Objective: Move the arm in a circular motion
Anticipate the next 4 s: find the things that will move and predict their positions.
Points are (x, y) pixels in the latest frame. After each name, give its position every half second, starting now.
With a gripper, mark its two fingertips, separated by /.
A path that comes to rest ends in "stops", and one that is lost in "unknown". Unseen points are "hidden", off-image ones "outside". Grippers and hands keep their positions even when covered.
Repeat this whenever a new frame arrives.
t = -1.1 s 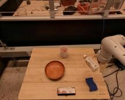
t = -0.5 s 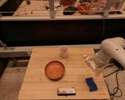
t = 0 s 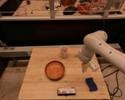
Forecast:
robot's right gripper: (82, 72)/(72, 59) (74, 69)/(60, 58) (73, 61)/(60, 52) (73, 56)/(62, 48) (77, 57)/(68, 48) (82, 59)/(73, 50) (86, 61)/(78, 52) (92, 64)/(85, 54) (99, 69)/(91, 58)

